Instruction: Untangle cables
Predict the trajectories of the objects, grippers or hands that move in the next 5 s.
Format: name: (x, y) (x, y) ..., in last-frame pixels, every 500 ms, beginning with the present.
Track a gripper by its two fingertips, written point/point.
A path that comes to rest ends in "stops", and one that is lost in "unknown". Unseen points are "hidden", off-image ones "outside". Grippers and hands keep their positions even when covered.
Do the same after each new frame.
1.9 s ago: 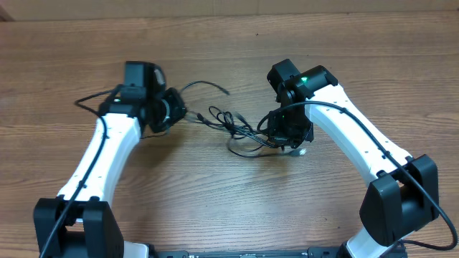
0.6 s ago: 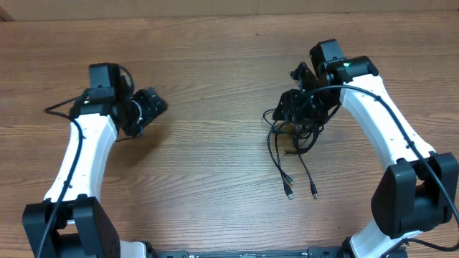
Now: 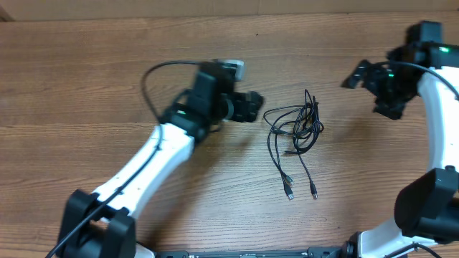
black cable: (291, 140) (293, 140) (273, 120) (231, 122) (221, 119) (218, 124) (221, 130) (223, 130) (225, 129) (225, 128) (216, 127)
knotted black cable: (299, 136) (299, 136) (274, 116) (233, 118) (224, 116) (228, 124) (236, 132) (237, 131) (238, 130) (237, 129) (225, 127)
robot's left gripper: (241, 96)/(266, 100) (295, 115)/(308, 122) (271, 97)/(271, 97) (222, 98)/(222, 98) (204, 92)/(204, 92) (204, 94)/(209, 96) (204, 109)/(212, 111) (223, 132)/(231, 133) (225, 123)/(231, 124) (225, 123)/(225, 123) (209, 122)/(209, 122)
robot's right gripper: (346, 87)/(375, 109) (365, 92)/(392, 117) (349, 90)/(376, 113) (290, 83)/(314, 93) (267, 92)/(279, 91) (243, 108)/(255, 102) (264, 99)/(291, 99) (277, 97)/(307, 101) (277, 98)/(309, 102) (277, 103)/(309, 107) (262, 99)/(293, 103)

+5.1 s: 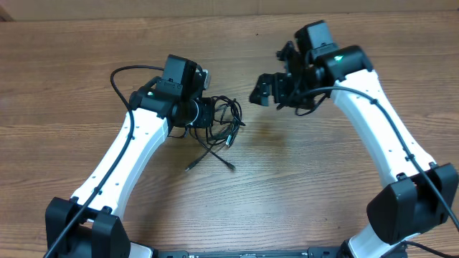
black cable: (212, 127) (212, 127) (212, 127) (211, 127) (211, 127) (211, 127) (213, 127) (217, 122) (203, 101) (183, 109) (138, 124)
knotted black cable: (221, 126) (221, 126) (220, 126) (219, 125) (219, 125) (219, 125) (222, 127) (231, 129) (268, 115) (327, 116) (351, 119)
robot's left gripper: (210, 116)/(210, 116) (212, 118)/(212, 118) (212, 118)/(212, 118) (212, 119)/(212, 119) (212, 119)/(212, 119) (214, 119)/(214, 119) (218, 120)/(218, 120) (194, 105)/(194, 105) (143, 81)/(143, 81) (87, 89)/(87, 89) (23, 99)/(23, 99)
robot's right gripper: (252, 100)/(283, 102) (239, 108)/(263, 108) (230, 111)/(247, 101) (225, 103)/(238, 95) (225, 112)/(239, 111) (220, 102)/(234, 107) (218, 110)/(226, 115) (261, 128)/(261, 128) (311, 122)/(311, 122) (367, 128)/(367, 128) (408, 140)/(408, 140)

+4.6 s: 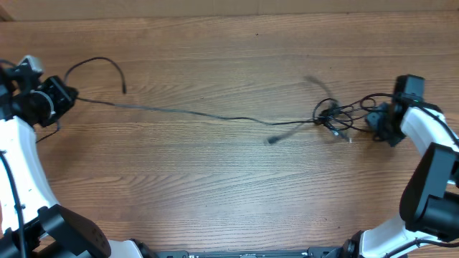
black cable: (179, 111) (127, 128) (80, 141) (57, 132) (56, 102) (54, 101) (50, 103) (49, 101) (49, 98) (50, 95) (51, 91)
knotted black cable: (339, 116) (354, 120) (363, 121) (350, 116) (333, 114) (315, 113) (315, 113) (314, 113) (313, 112) (307, 108) (301, 104)
robot's left gripper: (74, 93)/(74, 93) outside outside outside outside (44, 82)/(72, 63) (94, 102)/(118, 81) (130, 107)/(130, 107) (85, 102)/(85, 102) (49, 79)/(51, 76) (79, 40)/(94, 16)
robot's right gripper: (379, 129)/(379, 129) (411, 141)/(411, 141) (407, 139)/(407, 139) (388, 131)/(388, 131) (364, 129)/(364, 129) (351, 127)/(351, 127) (351, 125)/(351, 125) (351, 124)/(351, 124) (351, 124)/(351, 124) (336, 121)/(354, 134) (319, 117)/(343, 136)

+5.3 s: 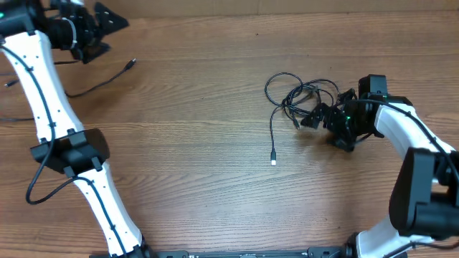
knotted black cable: (297, 101) (297, 101) (297, 101) (297, 101) (297, 101) (296, 100) (287, 103) (294, 116) (274, 121) (269, 126) (264, 127)
robot's left gripper: (113, 46)/(130, 23) (99, 25)/(128, 10) (124, 79)/(170, 70) (177, 117)/(212, 112) (185, 127)/(218, 121) (185, 127)/(218, 121) (204, 116)/(234, 115) (224, 114)/(251, 118) (242, 119)/(267, 128) (241, 113)/(269, 115) (246, 126)/(275, 125)
robot's right gripper: (303, 124)/(326, 140) (315, 114)/(341, 120) (321, 116)/(351, 119) (318, 102)/(342, 111) (327, 100)/(336, 110) (330, 109)/(332, 111) (304, 108)/(304, 108) (303, 102)/(303, 102) (292, 103)/(292, 103) (288, 104)/(288, 104) (284, 103)/(284, 103)

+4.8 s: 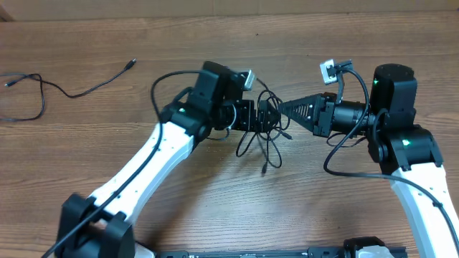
knotted black cable: (266, 129) (260, 125) (256, 122) (256, 122) (248, 121) (215, 117) (182, 113) (232, 103) (214, 104) (219, 107) (235, 109)
robot's left gripper: (251, 115)/(279, 116) (230, 136)/(260, 133) (221, 136)/(252, 135) (201, 122)/(233, 133) (213, 100)/(243, 113) (224, 103)/(224, 103) (214, 57)/(214, 57) (228, 33)/(228, 33) (231, 18)/(231, 18) (236, 5)/(236, 5) (251, 13)/(251, 13)
robot's right gripper: (282, 107)/(282, 107) (304, 81)/(304, 81) (323, 80)/(332, 80) (327, 84)/(347, 93) (320, 91)/(340, 104) (316, 95)/(338, 110) (275, 120)/(302, 128) (246, 126)/(267, 132) (248, 125)/(271, 129) (243, 123)/(267, 122) (246, 116)/(267, 107)

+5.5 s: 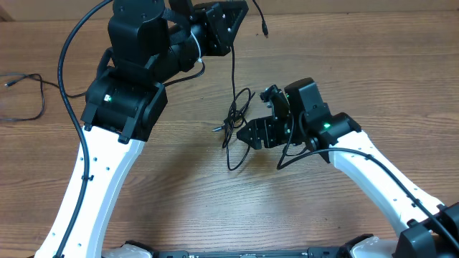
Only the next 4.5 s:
knotted black cable: (236, 111) (235, 111) (257, 109) (278, 106) (284, 116) (280, 133) (281, 150) (277, 163) (263, 168) (270, 186)
robot's left gripper: (244, 7)/(245, 7) (244, 7)/(244, 7) (127, 14)/(127, 14) (50, 29)/(50, 29) (36, 49)/(38, 48) (117, 54)/(141, 42) (183, 71)/(209, 68) (232, 98)/(248, 100) (214, 108)/(236, 110) (208, 108)/(233, 111)
robot's right gripper: (239, 135)/(259, 130) (245, 141)/(246, 141) (354, 133)/(354, 133) (410, 145)/(410, 145) (431, 143)/(431, 143) (355, 105)/(355, 105) (326, 93)/(326, 93) (322, 86)/(322, 86) (282, 108)/(298, 118) (307, 142)/(340, 156)

